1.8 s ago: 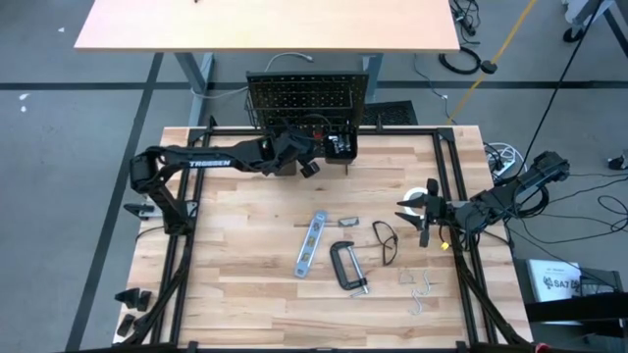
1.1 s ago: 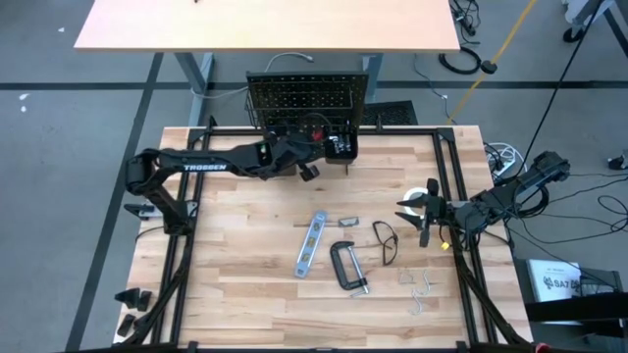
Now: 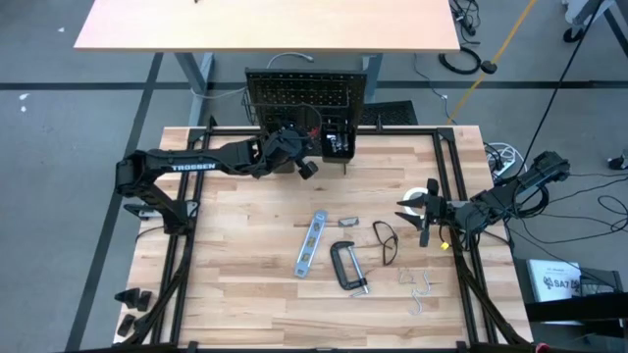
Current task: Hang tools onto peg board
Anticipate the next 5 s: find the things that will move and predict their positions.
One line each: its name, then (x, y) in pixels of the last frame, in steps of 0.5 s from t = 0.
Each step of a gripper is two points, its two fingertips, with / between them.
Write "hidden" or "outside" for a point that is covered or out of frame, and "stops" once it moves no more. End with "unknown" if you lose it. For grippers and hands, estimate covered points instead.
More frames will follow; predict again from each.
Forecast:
robot's left gripper: (308, 137)/(310, 139) (304, 139)/(305, 142) (301, 136)/(306, 142) (300, 136)/(306, 142) (295, 147)/(300, 153) (295, 179)/(300, 186) (294, 218)/(298, 226) (294, 227)/(297, 234) (300, 220)/(301, 227) (302, 214)/(302, 222) (302, 211)/(303, 218)
robot's right gripper: (395, 213)/(397, 204) (395, 213)/(397, 204) (395, 213)/(397, 204) (395, 213)/(397, 204) (395, 212)/(397, 204) (395, 212)/(396, 204) (394, 213)/(395, 204) (381, 207)/(383, 200) (367, 216)/(369, 208) (357, 221)/(358, 209) (354, 221)/(355, 208)

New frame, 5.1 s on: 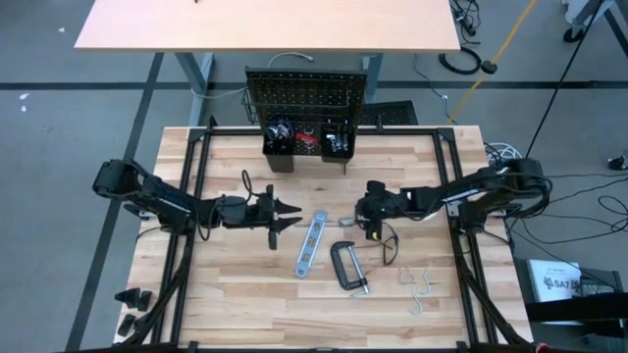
small gray metal block: (348, 222) (348, 222) (348, 221) (347, 207) (345, 173) (339, 141) (338, 144) (338, 147) stops
robot's left gripper: (302, 211)/(303, 218) (302, 199)/(304, 207) stops
robot's right gripper: (354, 221)/(355, 208) (352, 227)/(351, 214) (350, 223)/(350, 217) (347, 211)/(347, 205) (345, 173)/(347, 166) (344, 147)/(348, 143) (337, 143)/(342, 140) (337, 143)/(349, 137) (343, 141)/(355, 133) (365, 182)/(375, 171) (365, 219)/(373, 207)

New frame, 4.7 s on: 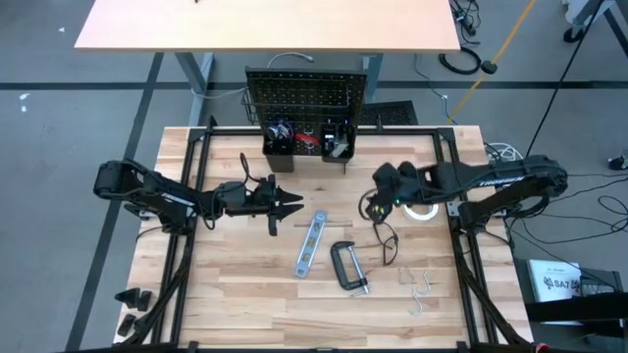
double wire peg hook: (407, 277) (407, 277) hidden hidden hidden hidden hidden hidden hidden (356, 214) (341, 159)
robot's left gripper: (303, 199)/(304, 206) (304, 202)/(304, 209) (304, 211)/(303, 218) (303, 214)/(302, 222) (301, 217)/(300, 225) stops
robot's right gripper: (368, 197)/(377, 186) (369, 233)/(378, 223) (383, 264)/(392, 255) (382, 282)/(391, 273) (399, 278)/(410, 270) (405, 278)/(415, 269) (407, 274)/(413, 269) (409, 277)/(409, 277) (377, 258)/(377, 258) (360, 211)/(360, 211) (340, 159)/(340, 159)

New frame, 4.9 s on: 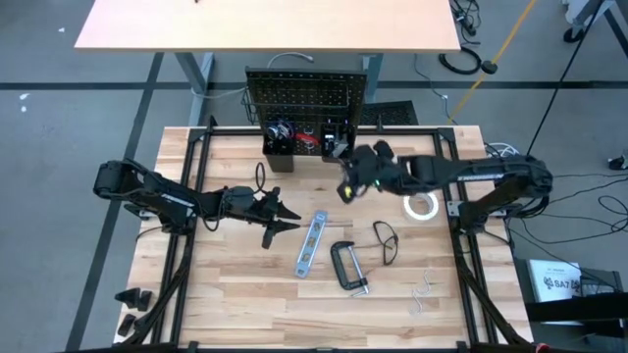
double wire peg hook: (342, 163) (335, 145) hidden hidden hidden (336, 148) stops
robot's right gripper: (344, 166)/(344, 166) (342, 143)/(342, 143) (337, 143)/(338, 142) (335, 144)/(340, 140) (344, 149)/(350, 143) (358, 197)/(363, 190) (367, 244)/(371, 236) (381, 281)/(387, 275) (414, 281)/(421, 276) stops

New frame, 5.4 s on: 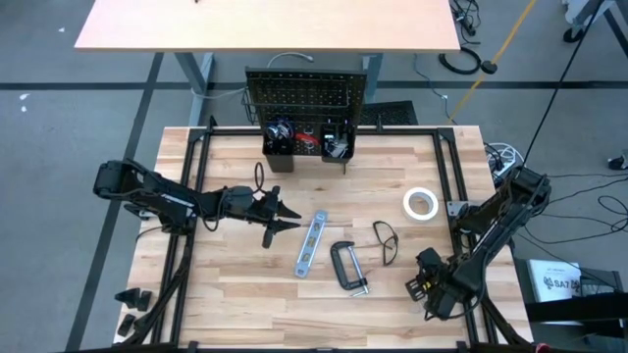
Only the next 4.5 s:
single wire peg hook: hidden hidden (411, 268) (375, 240) (345, 204) (341, 178) (336, 151) hidden hidden hidden
robot's right gripper: (422, 279)/(429, 275) (428, 274)/(428, 274) (407, 261)/(407, 261) (374, 231)/(374, 231) (341, 191)/(341, 191) (335, 161)/(335, 161) (341, 138)/(341, 138) (344, 139)/(345, 138) (343, 141)/(348, 136) (340, 154)/(346, 148)

